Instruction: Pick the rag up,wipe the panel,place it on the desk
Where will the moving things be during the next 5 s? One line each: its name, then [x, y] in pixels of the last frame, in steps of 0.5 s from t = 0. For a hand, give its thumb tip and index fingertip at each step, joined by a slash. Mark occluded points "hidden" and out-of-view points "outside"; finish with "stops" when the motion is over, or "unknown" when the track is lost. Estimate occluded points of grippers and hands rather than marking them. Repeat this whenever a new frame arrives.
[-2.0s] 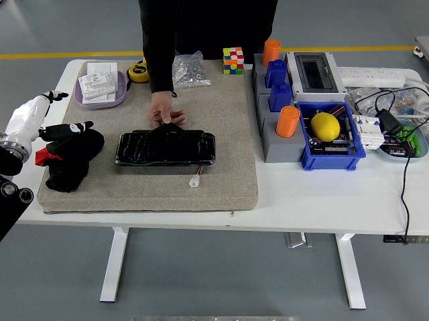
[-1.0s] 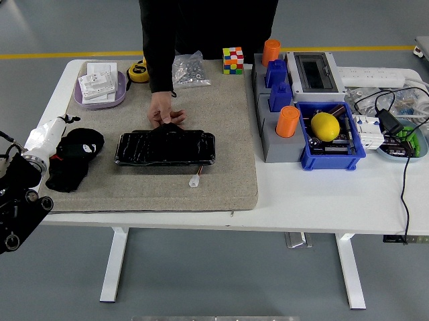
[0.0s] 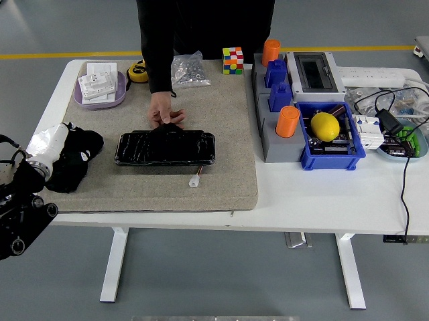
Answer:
black and red rag: [70, 159] [70, 159] [81, 149] [95, 140] [113, 145] [137, 144] [163, 151] [182, 157] [194, 164] [192, 161] [179, 155]
left white and black robot hand: [93, 155]/[83, 130] [92, 155]/[82, 130] [101, 140]/[90, 117] [113, 130]/[102, 106] [133, 138]/[123, 114] [160, 139]/[149, 113] [185, 147]/[178, 120] [206, 155]/[201, 128] [218, 162]/[216, 135] [215, 160]/[212, 132] [201, 153]/[196, 126]

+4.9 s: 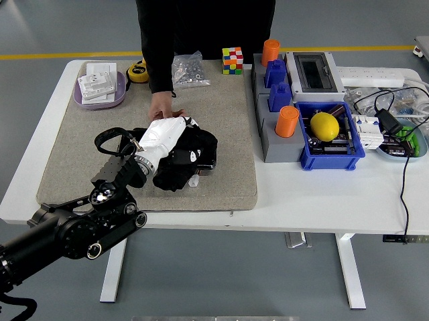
black and red rag: [182, 156] [164, 151] [138, 145] [124, 143] [112, 140] [114, 141] [134, 142] [160, 149] [182, 156] [188, 159] [183, 157]
left white and black robot hand: [205, 154]/[200, 127] [184, 148]/[177, 122] [159, 140]/[148, 115] [143, 137]/[131, 112] [131, 133]/[120, 109] [134, 135]/[122, 110] [156, 137]/[146, 111] [183, 145]/[175, 119] [204, 154]/[199, 128] [211, 158]/[208, 132] [207, 156]/[203, 130]

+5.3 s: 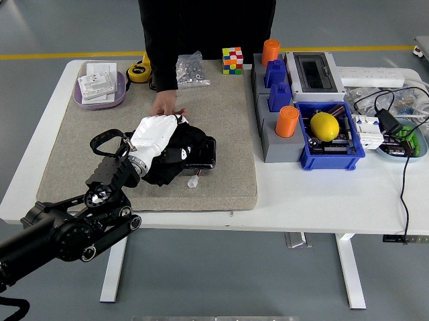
black and red rag: [171, 152] [151, 148] [135, 148] [121, 148] [117, 147] [128, 146] [145, 147] [173, 152] [189, 160] [186, 159] [167, 152]
left white and black robot hand: [195, 150]/[189, 124] [175, 146]/[166, 120] [156, 144]/[146, 118] [139, 142]/[128, 118] [134, 141]/[123, 116] [147, 141]/[137, 116] [166, 143]/[158, 117] [195, 151]/[190, 125] [212, 160]/[209, 134] [209, 157]/[206, 131] [189, 149]/[183, 123]

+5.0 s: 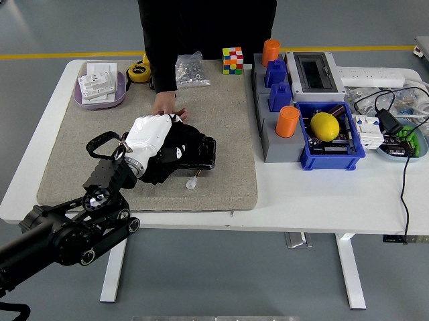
black and red rag: [167, 152] [152, 148] [134, 146] [123, 146] [107, 145] [89, 146] [78, 153] [75, 158] stops
left white and black robot hand: [189, 149]/[183, 123] [174, 145]/[166, 120] [155, 141]/[146, 116] [143, 140]/[133, 116] [128, 139]/[118, 115] [111, 138]/[100, 115] [98, 144]/[86, 121] [98, 150]/[86, 127] [103, 150]/[86, 126] [104, 144]/[82, 121] [96, 126]/[71, 110]

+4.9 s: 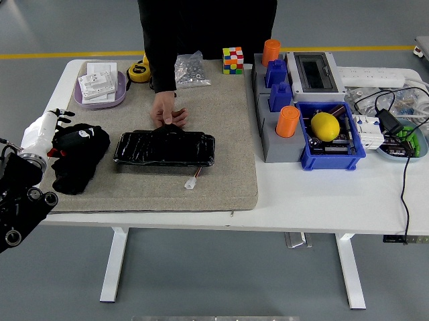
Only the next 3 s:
left white and black robot hand: [98, 131]/[74, 114] [87, 106]/[61, 94] [91, 80]/[72, 70] [68, 66]/[63, 63] [74, 76]/[69, 71] [71, 79]/[65, 74] [69, 75]/[64, 71]
human hand on the right: [168, 123]/[159, 126] [168, 123]/[158, 126] [167, 122]/[158, 126] [159, 121]/[153, 126] [154, 120]/[149, 126] stops

